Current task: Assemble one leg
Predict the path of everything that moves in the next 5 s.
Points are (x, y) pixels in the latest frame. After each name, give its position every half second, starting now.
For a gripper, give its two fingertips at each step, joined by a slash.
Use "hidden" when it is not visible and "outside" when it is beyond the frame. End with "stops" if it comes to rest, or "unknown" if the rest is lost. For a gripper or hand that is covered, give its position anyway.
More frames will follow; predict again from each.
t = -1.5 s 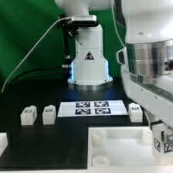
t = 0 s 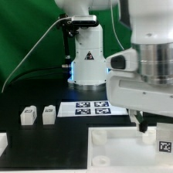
gripper: (147, 132)/outside (147, 138)/outside (157, 138)/outside (155, 135)/(166, 141) (162, 133)/(164, 142) (154, 127)/(166, 146) (150, 130)/outside (150, 141)/outside (148, 143)/outside (155, 142)/outside (157, 141)/(171, 146)

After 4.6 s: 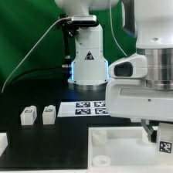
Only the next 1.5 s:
white table leg with tags: (165, 145) (164, 145) (164, 145) (160, 145)
white square tabletop: (127, 149) (127, 149) (127, 145) (125, 145)
gripper: (155, 142)/outside (157, 140)/(171, 147) (164, 138)/(164, 147) (163, 137)/(160, 146)

